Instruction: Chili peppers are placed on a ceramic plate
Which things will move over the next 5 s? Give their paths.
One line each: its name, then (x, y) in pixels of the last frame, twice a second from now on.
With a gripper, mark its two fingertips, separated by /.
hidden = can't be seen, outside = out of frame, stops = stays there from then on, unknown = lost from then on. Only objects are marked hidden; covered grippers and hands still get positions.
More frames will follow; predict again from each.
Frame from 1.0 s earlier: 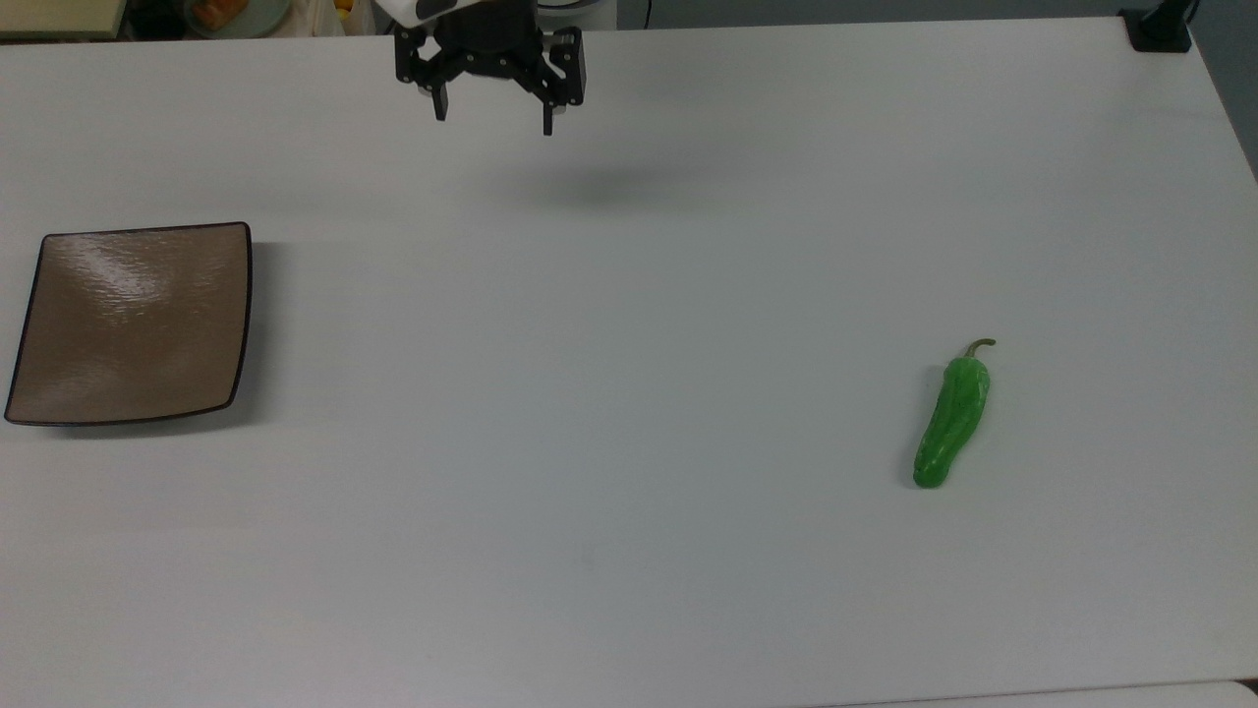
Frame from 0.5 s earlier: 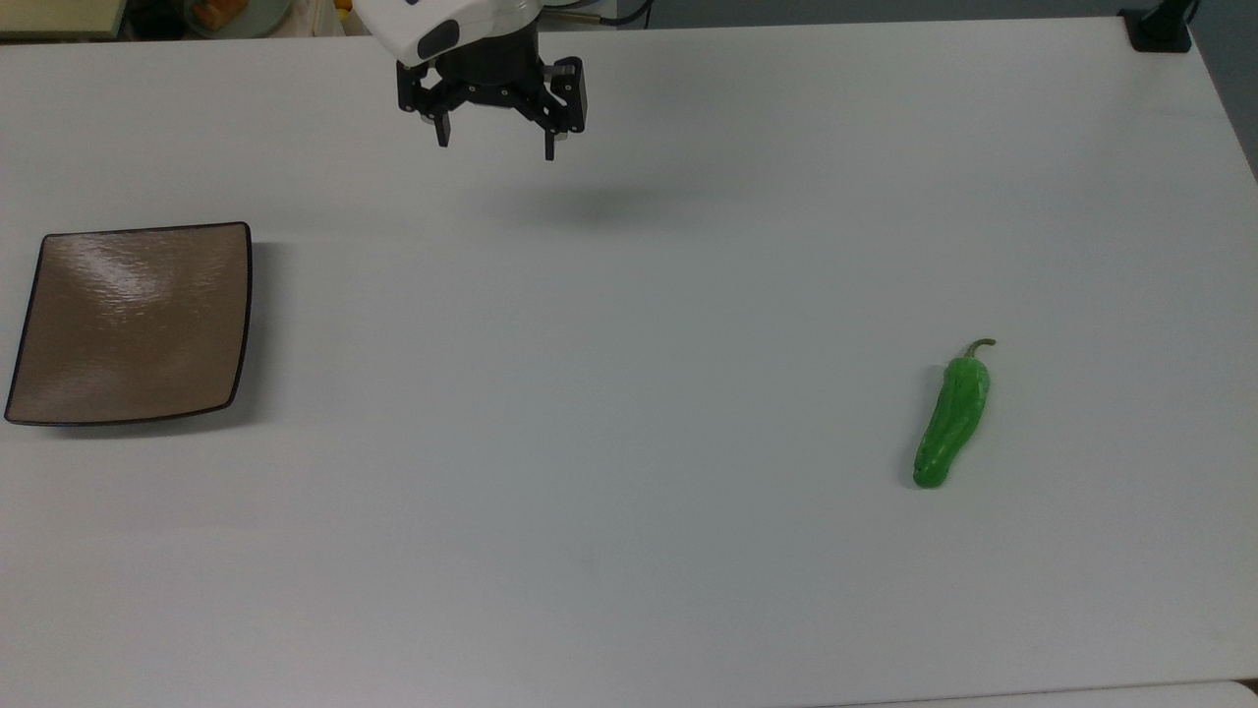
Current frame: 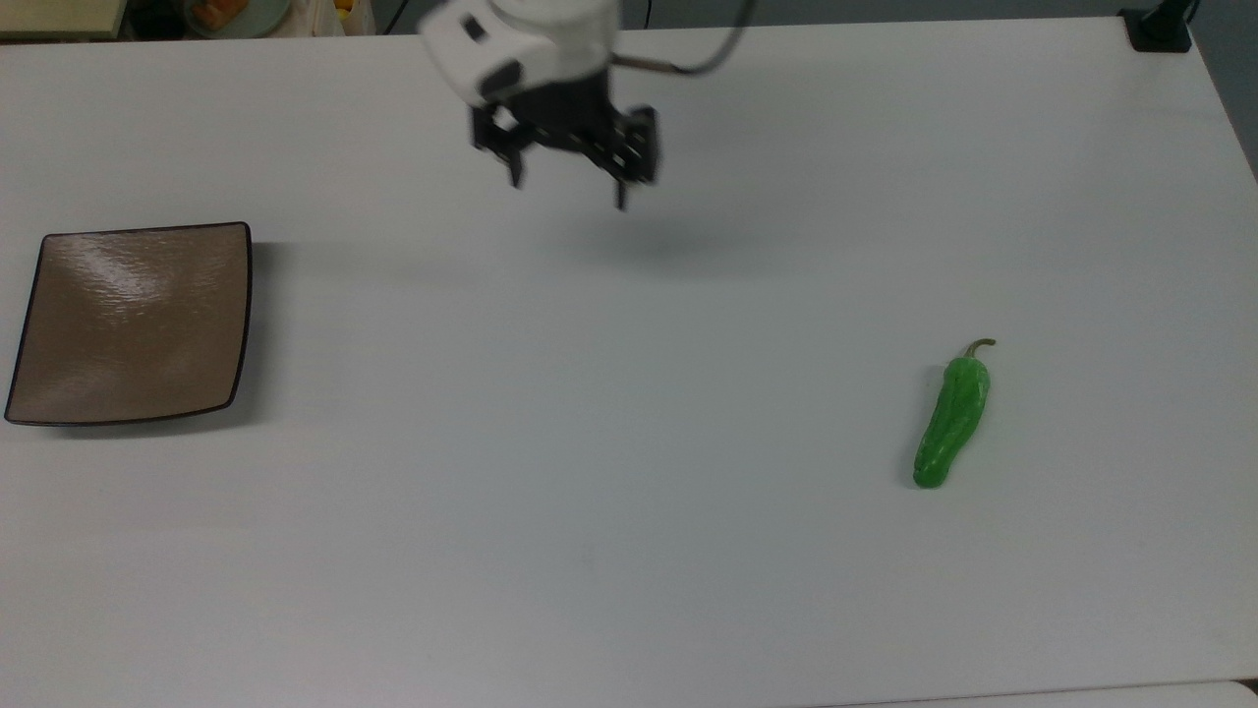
green chili pepper: (955, 415) (955, 415) (955, 415) (955, 415) (965, 420) (972, 421) (910, 394) (715, 333) (468, 274) (255, 266) (193, 298)
gripper: (522, 185)/(617, 204) (761, 313)/(855, 336) (899, 368)/(994, 389) (909, 409)/(998, 430) (947, 426)/(1006, 436) (956, 430)/(1001, 437) (892, 399)/(939, 405) (711, 338)/(755, 340) (437, 266)/(487, 268) (223, 255)/(272, 258) (152, 284)/(200, 291)

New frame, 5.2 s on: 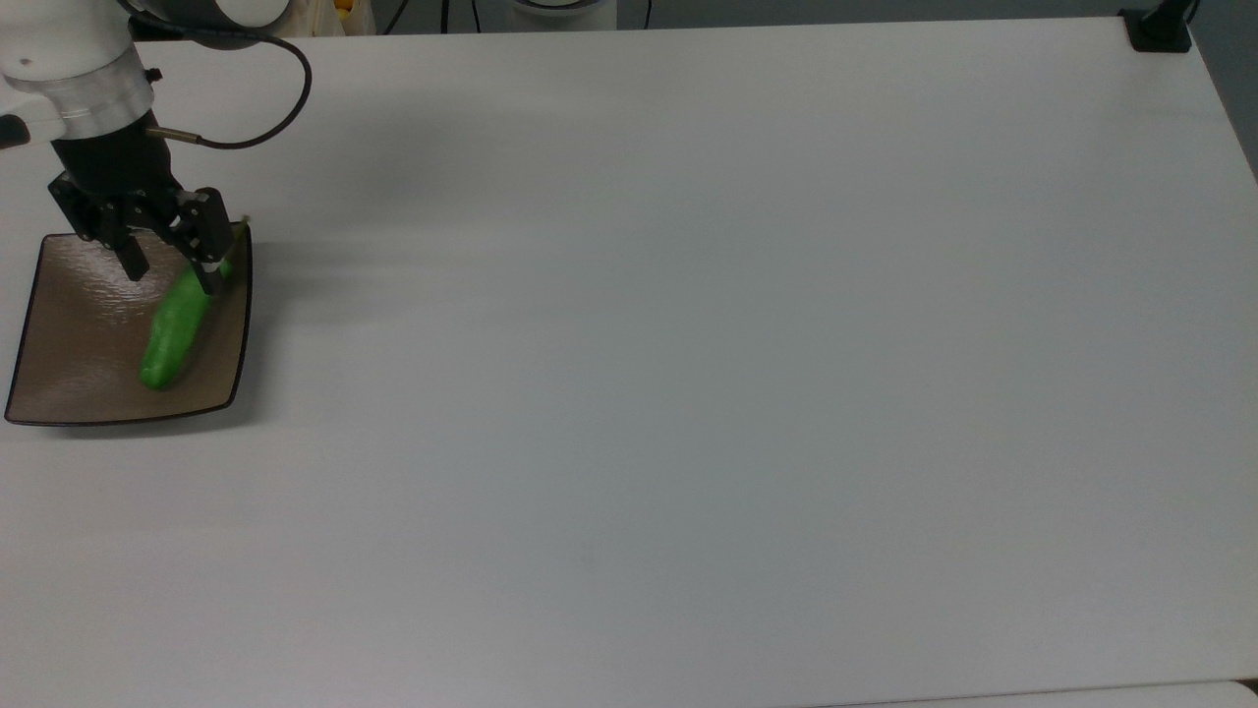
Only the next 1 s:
green chili pepper: (187, 313) (116, 309) (114, 309)
gripper: (143, 281)/(211, 292) (213, 222)/(299, 235) (407, 93)/(513, 95)

